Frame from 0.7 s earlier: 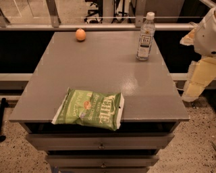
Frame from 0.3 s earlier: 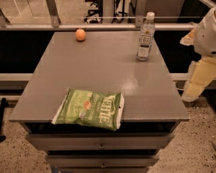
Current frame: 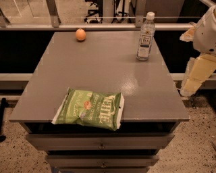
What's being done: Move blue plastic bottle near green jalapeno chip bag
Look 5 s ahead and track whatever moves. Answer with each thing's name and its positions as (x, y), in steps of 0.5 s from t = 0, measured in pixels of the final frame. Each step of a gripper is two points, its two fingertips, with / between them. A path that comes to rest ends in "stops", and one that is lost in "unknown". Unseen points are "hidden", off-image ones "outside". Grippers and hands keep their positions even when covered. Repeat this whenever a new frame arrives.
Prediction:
clear plastic bottle with white cap: (146, 38) (146, 38) (146, 38) (146, 38) (146, 38) (146, 38) (146, 38) (145, 38) (144, 38) (146, 34) (147, 30)
robot gripper: (184, 94)/(181, 38) (171, 78)/(175, 30) (165, 72)/(173, 28) (161, 69)/(171, 29) (151, 64)/(167, 28) (142, 59)/(160, 27) (136, 54)/(155, 28) (134, 49)/(149, 31) (136, 43)/(141, 36) (136, 40)/(142, 32) (137, 36)/(143, 28)

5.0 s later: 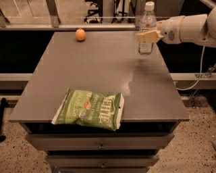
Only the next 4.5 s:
clear plastic bottle with white cap: (147, 30) (145, 35) (142, 41) (140, 48) (139, 59) (137, 68) (135, 70) (134, 71) stops
robot gripper: (137, 36)/(143, 28) (135, 43)/(141, 33) (133, 49)/(139, 39) (130, 56)/(137, 45) (129, 66)/(135, 55) (127, 75)/(133, 64) (125, 77)/(131, 66) (124, 81)/(131, 65) (126, 88)/(136, 60) (135, 87)/(145, 53)

